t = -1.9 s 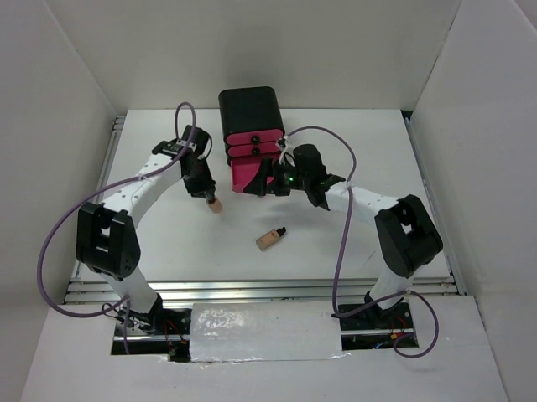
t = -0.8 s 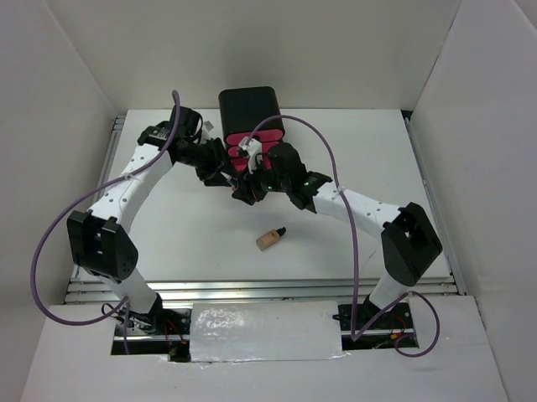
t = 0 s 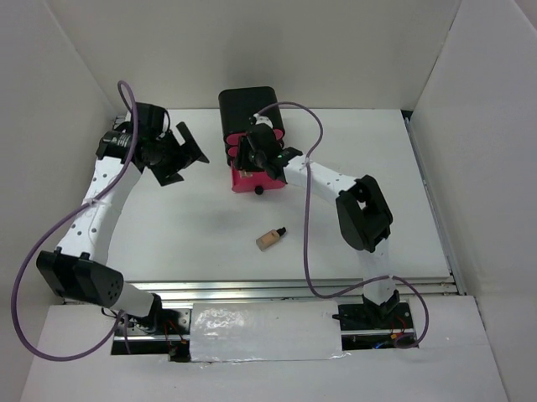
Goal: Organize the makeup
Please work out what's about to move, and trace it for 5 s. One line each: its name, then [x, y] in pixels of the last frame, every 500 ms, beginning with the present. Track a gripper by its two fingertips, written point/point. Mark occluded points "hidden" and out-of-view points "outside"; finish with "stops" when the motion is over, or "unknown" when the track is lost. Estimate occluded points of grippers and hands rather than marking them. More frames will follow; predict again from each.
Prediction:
beige foundation bottle with black cap: [271, 239] [271, 239] [271, 239] [271, 239] [271, 239] [270, 239] [268, 233] [276, 204] hidden hidden hidden
robot's left gripper: [183, 178]/[207, 161] [176, 182]/[201, 166] [177, 191]/[202, 176] [178, 193]/[203, 179] [185, 200]/[212, 191] [251, 228]/[274, 241] [256, 236]/[269, 245] [269, 204]/[279, 209] [255, 166]/[266, 167] [259, 177]/[270, 179] [255, 180]/[275, 183]
robot's right gripper: [235, 164]/[246, 165] [243, 166]/[254, 167] [244, 172]/[255, 172] [239, 170]/[258, 172] [250, 160]/[275, 166] [302, 184]/[327, 196] [319, 182]/[344, 196] [335, 163]/[359, 179] [333, 154]/[356, 170] stops

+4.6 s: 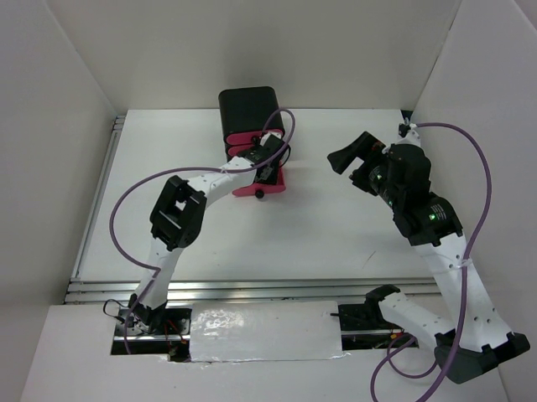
small beige foundation bottle: hidden hidden [240, 177] [240, 177] [239, 175] [237, 167] [237, 158] [237, 156] [237, 156] [237, 156] hidden
beige foundation bottle with black cap: hidden hidden [267, 175] [267, 175] [265, 173] [263, 165] [261, 156] [261, 154] [261, 154] [261, 154] hidden
pink drawer with black knob: [258, 178] [258, 180] [258, 179] [257, 178] [255, 176] [253, 170] [253, 162] [253, 160] [253, 160] [253, 158] [253, 153]
robot's left gripper: [259, 179]/[269, 180] [254, 177]/[278, 180] [203, 149]/[232, 140] [162, 173]/[191, 162] [156, 180]/[186, 169] [159, 182]/[189, 173] [160, 184]/[190, 175] [164, 184]/[193, 176] [164, 191]/[194, 182] [160, 192]/[190, 183] [160, 195]/[190, 185]
robot's right gripper: [331, 155]/[355, 170] [328, 154]/[351, 169] [305, 195]/[319, 215] [268, 201]/[274, 210] [258, 187]/[262, 195] [257, 180]/[260, 185] [257, 162]/[259, 167] [263, 167]/[265, 171] [267, 178]/[267, 179] [261, 167]/[261, 167] [262, 160]/[262, 160]

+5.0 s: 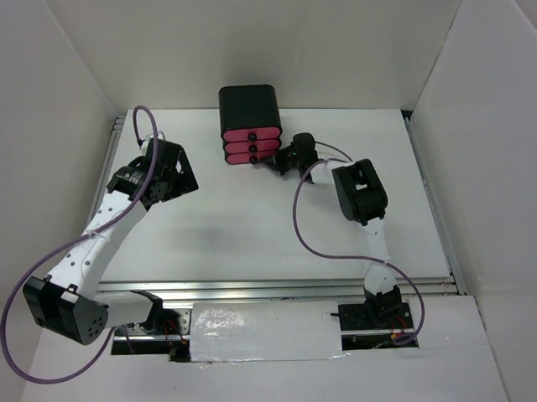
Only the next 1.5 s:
robot's left gripper: [161, 195]/[190, 185] [161, 186]/[190, 175] [137, 172]/[168, 159] [119, 214]/[152, 200]
robot's right gripper: [262, 160]/[262, 160] [273, 159]/[280, 177] [315, 117]/[343, 128] [379, 181]/[412, 190]

